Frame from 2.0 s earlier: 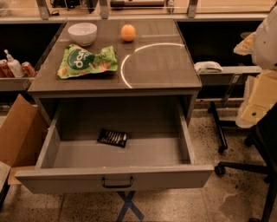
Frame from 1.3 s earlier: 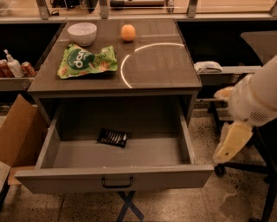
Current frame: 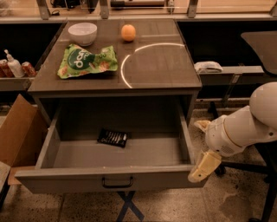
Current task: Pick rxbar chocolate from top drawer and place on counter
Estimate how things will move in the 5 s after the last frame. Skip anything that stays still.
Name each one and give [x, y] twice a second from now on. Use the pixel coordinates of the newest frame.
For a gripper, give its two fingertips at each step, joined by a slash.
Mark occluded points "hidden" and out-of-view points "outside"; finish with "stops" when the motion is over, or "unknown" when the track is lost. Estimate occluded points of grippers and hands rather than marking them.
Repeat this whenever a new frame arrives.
robot gripper: [191, 180]/[195, 124] [177, 168]/[182, 116] [162, 162]/[170, 113] [151, 160]/[161, 114] [145, 158]/[154, 113] [137, 157]/[145, 114] [128, 157]/[136, 118] [120, 157]/[128, 118] [114, 154]/[122, 121] [111, 149]/[116, 127] [109, 146]/[112, 131]

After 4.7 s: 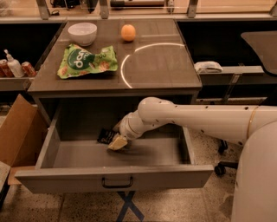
black rxbar chocolate bar: [113, 138] [112, 138] [116, 132] [121, 126] [124, 121] [128, 115] [133, 103] [136, 88] [137, 75] [137, 65] [137, 65]
robot gripper: [109, 147]/[113, 129] [109, 144]/[112, 130] [113, 138]/[116, 124] [119, 132]/[121, 116] [123, 128]/[125, 112] [127, 122]/[128, 106] [131, 111]/[133, 93] [133, 96]/[136, 78] [134, 83]/[137, 66] [134, 72]/[137, 56] [134, 67]/[140, 50]

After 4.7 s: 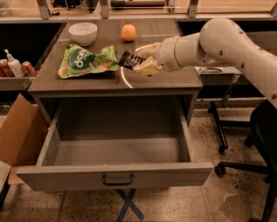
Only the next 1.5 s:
black rxbar chocolate bar: [136, 63] [138, 65] [139, 68] [139, 69]
robot gripper: [133, 69]/[137, 54] [134, 65]/[141, 49] [139, 72]/[154, 42] [143, 80]/[165, 38]

